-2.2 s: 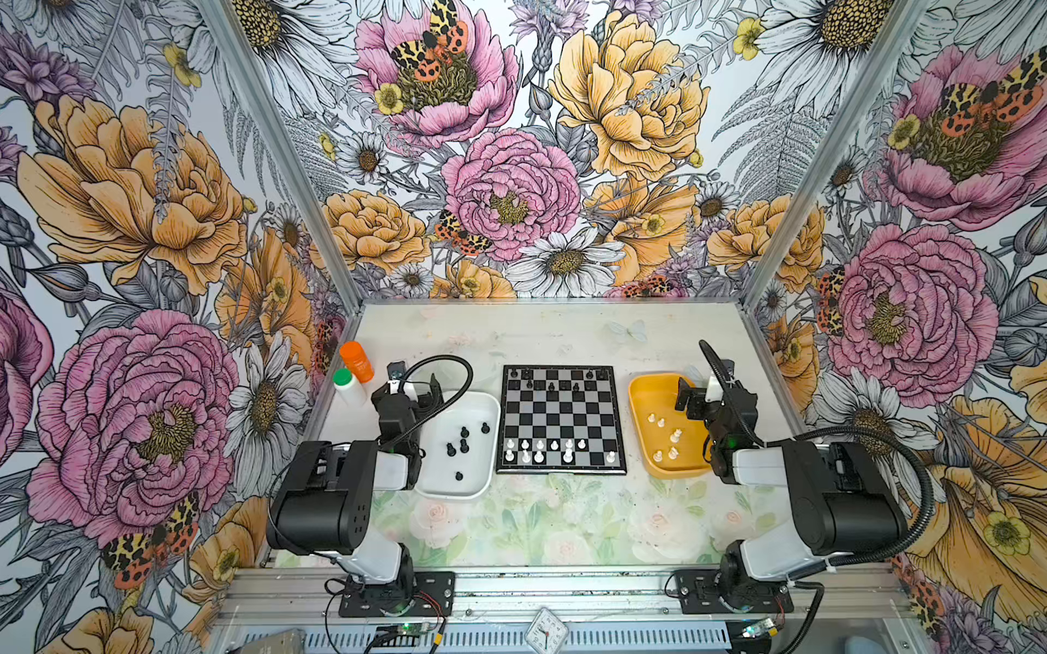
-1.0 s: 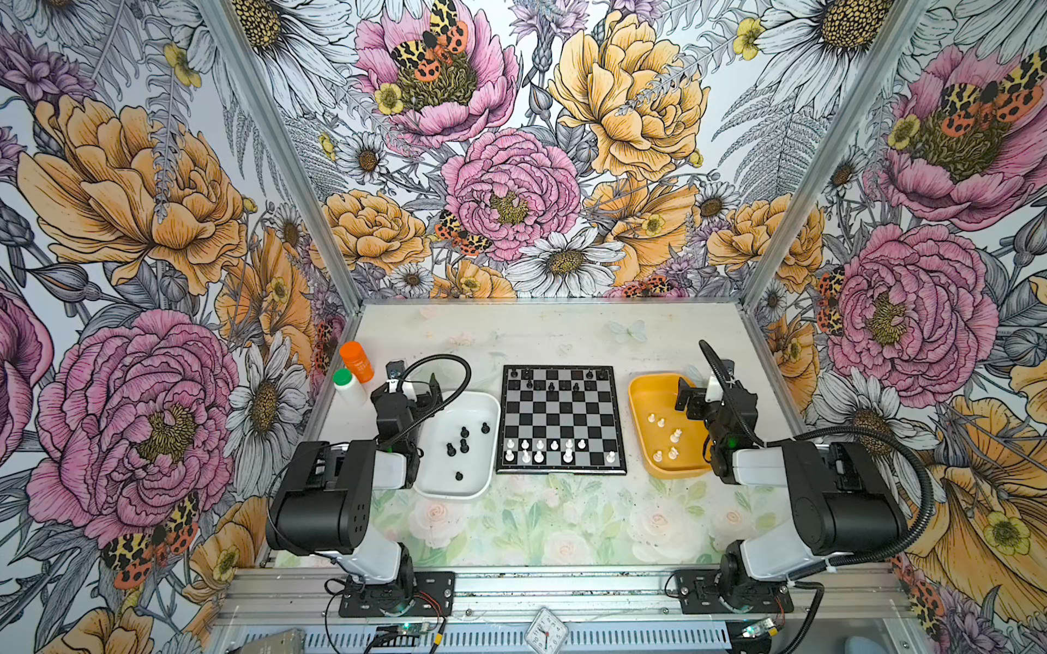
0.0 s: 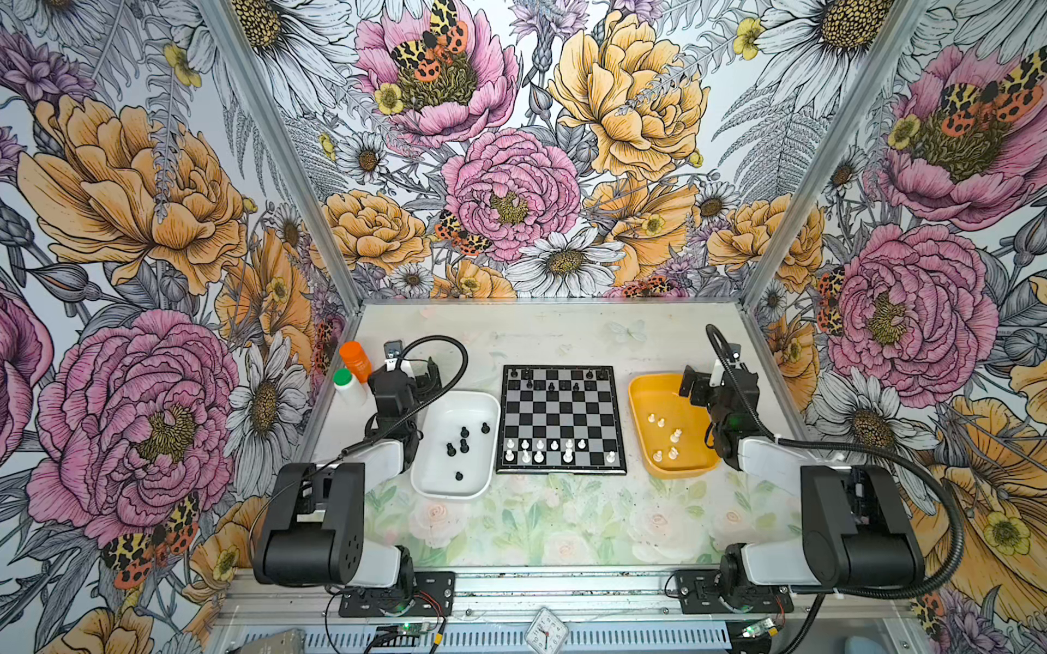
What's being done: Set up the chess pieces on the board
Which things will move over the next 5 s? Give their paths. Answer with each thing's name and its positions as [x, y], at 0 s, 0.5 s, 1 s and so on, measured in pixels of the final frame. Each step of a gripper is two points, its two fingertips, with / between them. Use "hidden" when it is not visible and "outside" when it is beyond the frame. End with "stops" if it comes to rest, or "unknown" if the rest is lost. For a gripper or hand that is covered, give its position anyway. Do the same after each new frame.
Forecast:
left gripper: [407, 363]/[430, 358] [425, 302]/[452, 299] [492, 307]/[517, 304] [526, 324]/[551, 322] [540, 333]/[565, 331] [545, 336]/[569, 334] [550, 335]/[575, 333] stops
right gripper: [685, 368]/[705, 373] [700, 347]/[715, 352] [679, 371]/[693, 374] [677, 411]/[690, 415] [673, 426]/[686, 429] stops

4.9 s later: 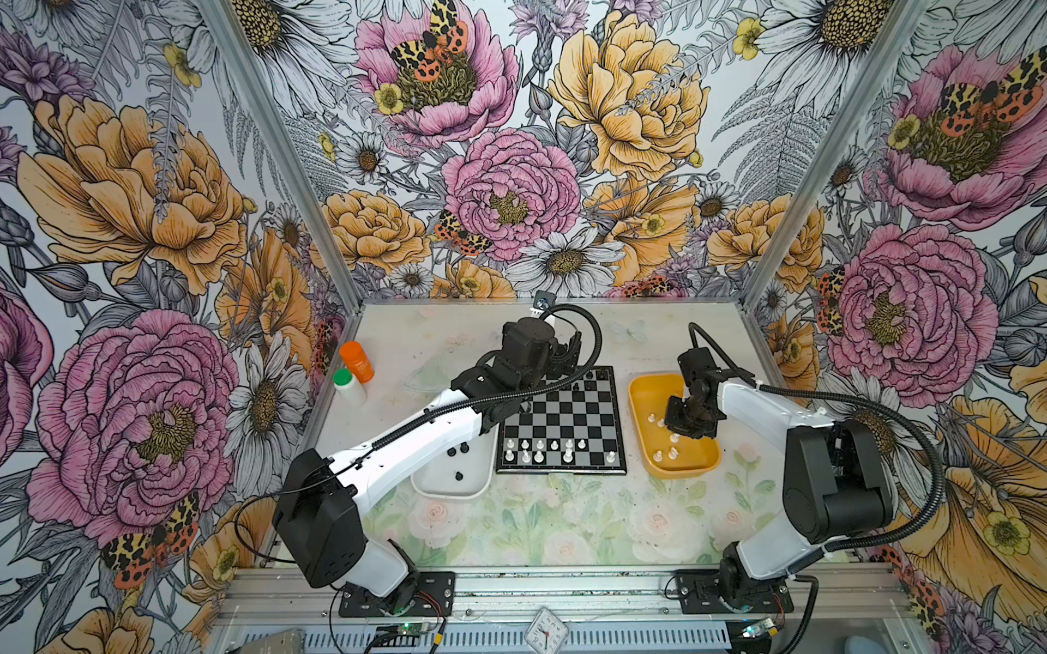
left gripper: [553, 334]/[579, 332] [550, 332]/[576, 330] [539, 326]/[564, 325] [510, 333]/[536, 332] [476, 364]/[506, 361] [448, 394]/[482, 390] [439, 397]/[471, 393] [429, 391]/[460, 386] [433, 381]/[462, 375] [435, 359]/[460, 353] [433, 351]/[460, 344]
right gripper: [672, 430]/[679, 432] [672, 429]/[679, 430] [671, 423]/[678, 425] [656, 406]/[663, 408] [646, 408]/[653, 410] [637, 417]/[644, 418] [626, 428]/[632, 429] [617, 432]/[624, 434] [609, 432]/[616, 433] [599, 428]/[606, 428] [588, 418]/[594, 418]

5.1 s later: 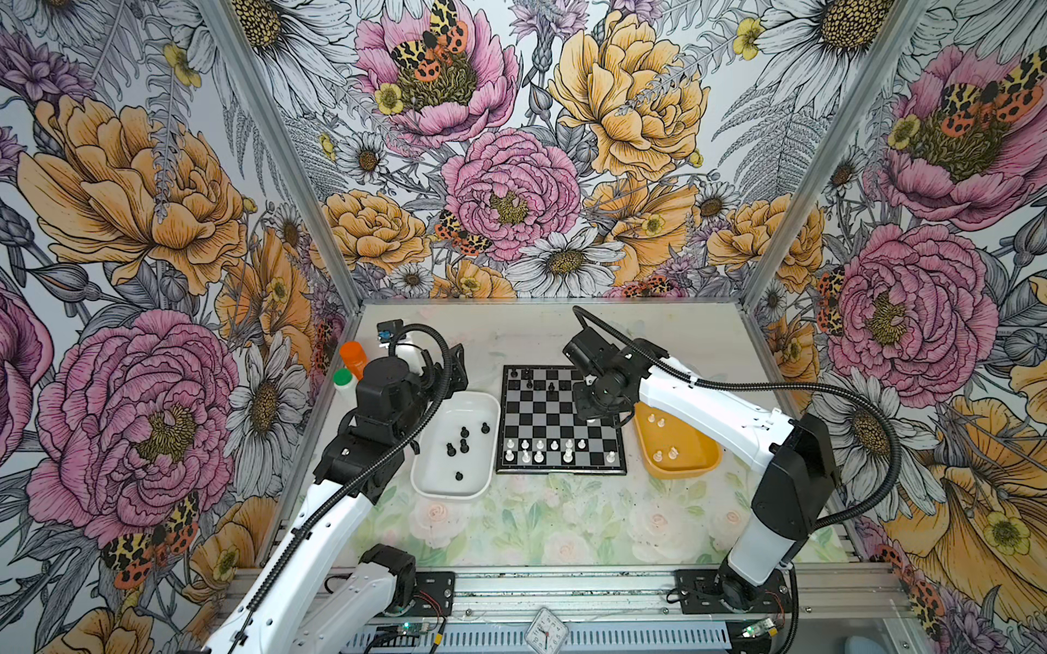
left gripper: [432, 350]/[460, 343] [417, 390]/[447, 384] [415, 406]/[444, 400] [422, 402]/[452, 395] [430, 394]/[460, 387] [432, 389]/[461, 382] [436, 386]/[462, 380] [439, 381]/[465, 376] [443, 374]/[468, 370] [520, 360]/[542, 364] [577, 349]/[598, 359]
right gripper: [586, 415]/[592, 415] [552, 437]/[558, 437] [543, 450]/[550, 450] [546, 451]/[553, 451] [548, 453]/[555, 453] [550, 451]/[556, 451] [548, 451]/[558, 451] [545, 441]/[558, 441] [543, 425]/[556, 425] [611, 420]/[624, 421] [660, 417]/[673, 419]

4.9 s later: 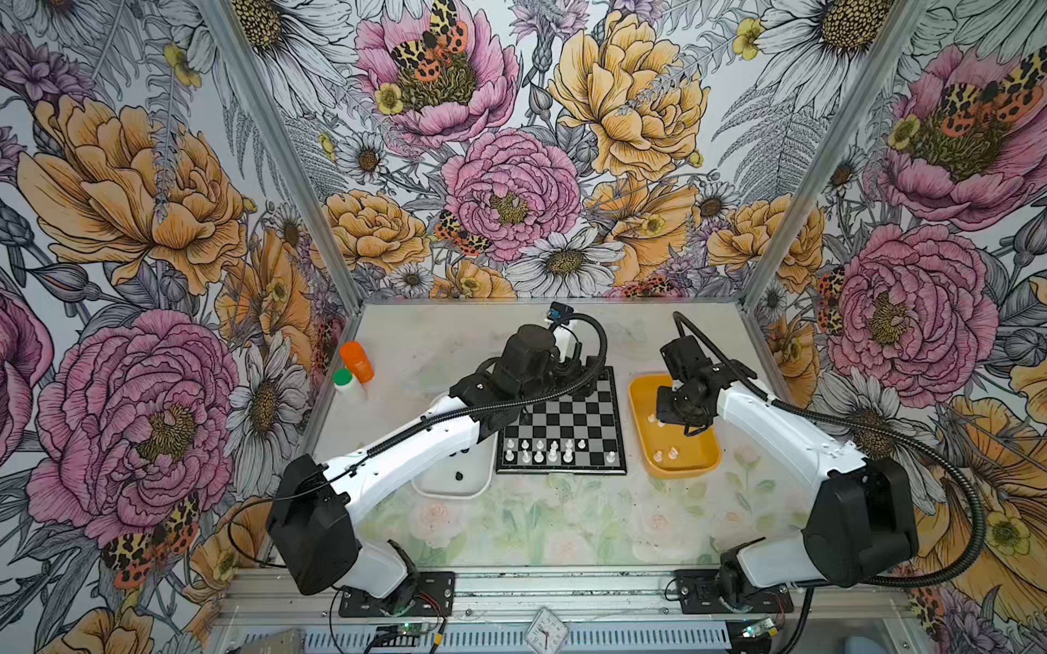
left gripper: [576, 350]/[597, 360] [581, 347]/[602, 356] [576, 344]/[598, 351] [568, 340]/[591, 347] [568, 340]/[591, 347] [568, 340]/[591, 347] [568, 340]/[591, 347] [567, 341]/[590, 347] [553, 348]/[578, 355] [519, 367]/[545, 374] [489, 389]/[516, 396]
right gripper: [661, 417]/[674, 419] [657, 417]/[670, 419] [658, 422]/[671, 424] [661, 430]/[674, 431] [666, 439]/[679, 441] [667, 447]/[680, 448] [668, 450]/[678, 451] [669, 446]/[676, 447] [663, 423]/[670, 425] [637, 426]/[644, 427] [606, 445]/[613, 446]

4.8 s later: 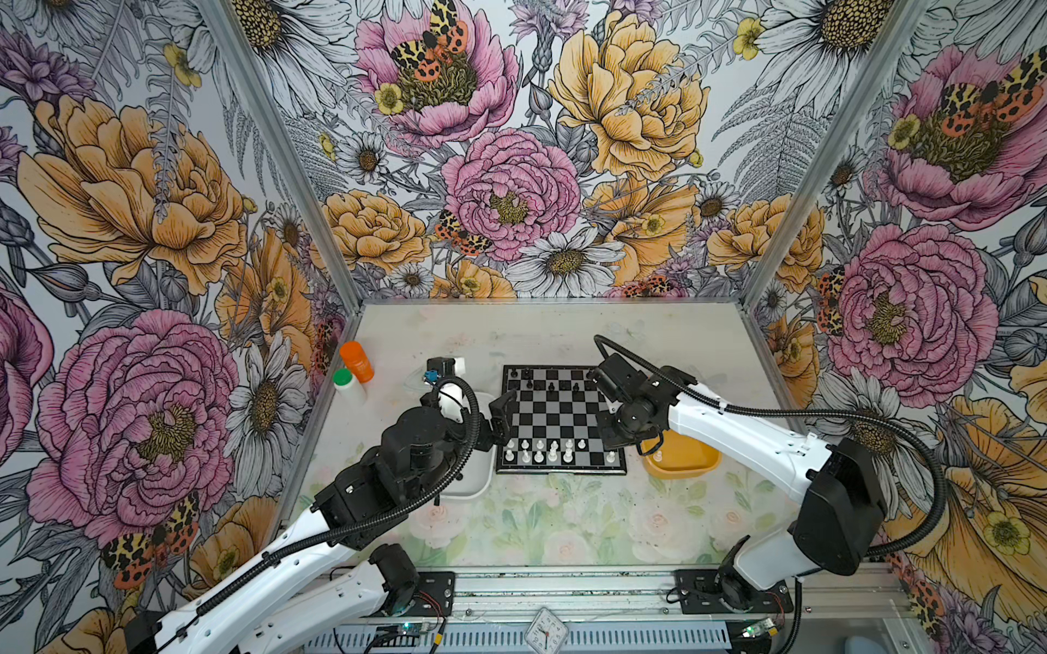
left gripper: [487, 387]/[515, 394] [491, 391]/[518, 400] [485, 389]/[510, 398] [483, 389]/[507, 397] [483, 388]/[508, 396] [490, 377]/[516, 385] [541, 368]/[565, 380] [554, 361]/[576, 371] [560, 355]/[581, 365] stops
right gripper: [610, 443]/[617, 445] [599, 450]/[605, 450] [595, 453]/[602, 453] [594, 454]/[600, 454] [593, 451]/[604, 451] [596, 427]/[608, 428] [650, 434]/[661, 436] [652, 445]/[665, 446] stops

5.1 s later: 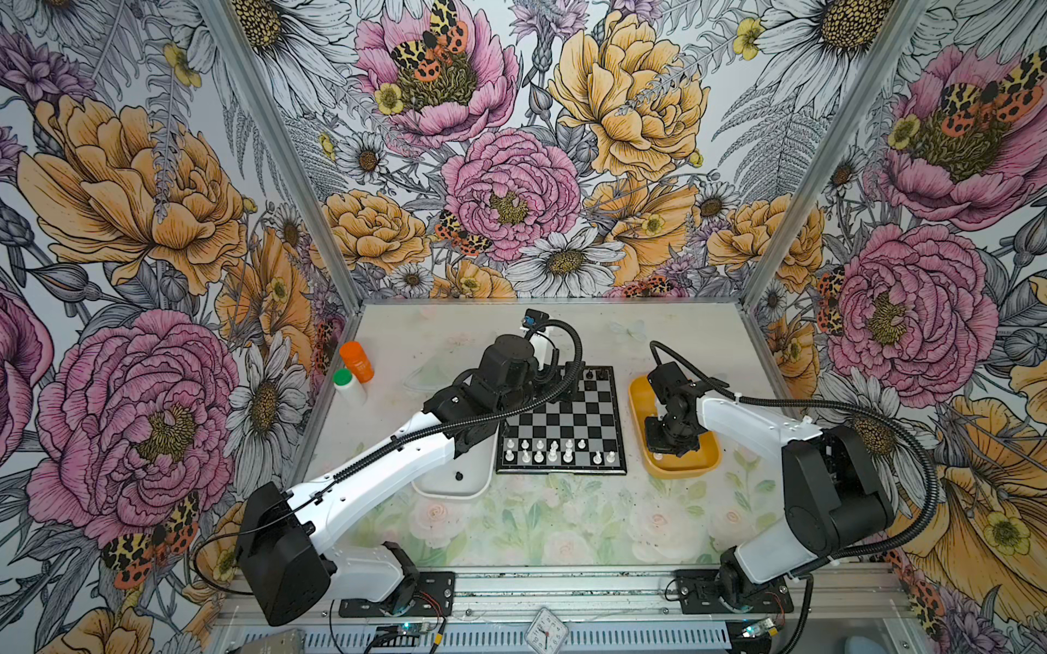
white chess piece: [658, 453] [656, 430] hidden hidden [584, 454] stops
left gripper: [561, 353]/[582, 363] [535, 356]/[560, 364] [494, 370]/[520, 376] [472, 396]/[503, 401] [486, 421]/[512, 434] [506, 436]/[530, 451] [509, 438]/[532, 455] [511, 438]/[534, 454] [519, 427]/[540, 445] [557, 390]/[574, 406] [607, 374]/[623, 389]
right gripper: [654, 448]/[661, 450] [651, 424]/[657, 426] [620, 412]/[626, 413] [590, 433]/[596, 433] [580, 451]/[587, 451] [579, 455]/[586, 455] [579, 455]/[586, 455] [576, 453]/[589, 453] [581, 430]/[594, 430] [630, 402]/[643, 403] [659, 419]/[672, 420]

